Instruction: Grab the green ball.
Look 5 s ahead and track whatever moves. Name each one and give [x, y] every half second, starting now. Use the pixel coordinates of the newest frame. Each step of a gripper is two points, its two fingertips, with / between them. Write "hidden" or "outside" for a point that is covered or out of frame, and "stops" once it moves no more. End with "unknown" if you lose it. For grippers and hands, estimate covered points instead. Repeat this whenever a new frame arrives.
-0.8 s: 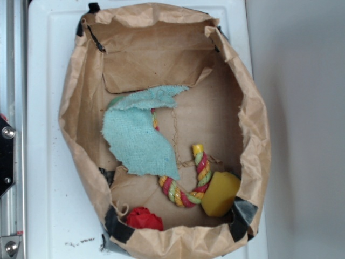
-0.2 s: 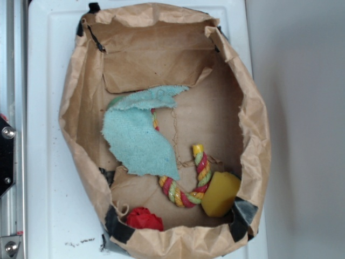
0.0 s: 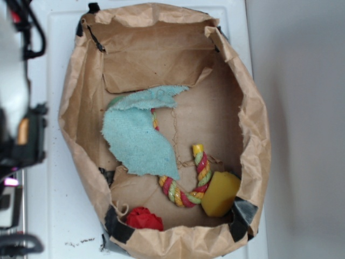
robot's right gripper: [78, 95]/[72, 172] [150, 58]/[140, 122] [183, 60]/[175, 122] [174, 77]/[170, 135] [172, 88]/[168, 145] [170, 97]/[168, 154] [170, 96]/[167, 153] [164, 85]/[162, 139] [155, 60]/[152, 112] [125, 61]/[113, 113] [120, 60]/[104, 112]

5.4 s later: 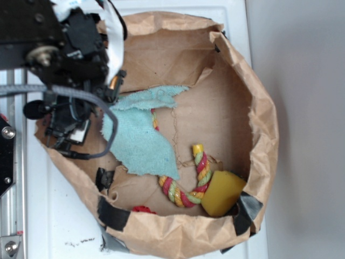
green ball: [122, 111] hidden hidden hidden hidden hidden hidden hidden hidden [113, 108] [128, 115]
light blue cloth: [142, 131] [142, 131] [142, 131] [145, 133] [148, 135] [153, 135] [160, 135] [164, 134] stops
robot's right gripper: [128, 72]/[113, 123] [129, 87]/[113, 134] [136, 89]/[118, 135] [147, 102]/[129, 150] [157, 111]/[139, 159] [169, 109]/[153, 157] [179, 100]/[164, 144] [176, 94]/[164, 127] [168, 100]/[161, 122] [172, 93]/[171, 112] [192, 88]/[196, 106]

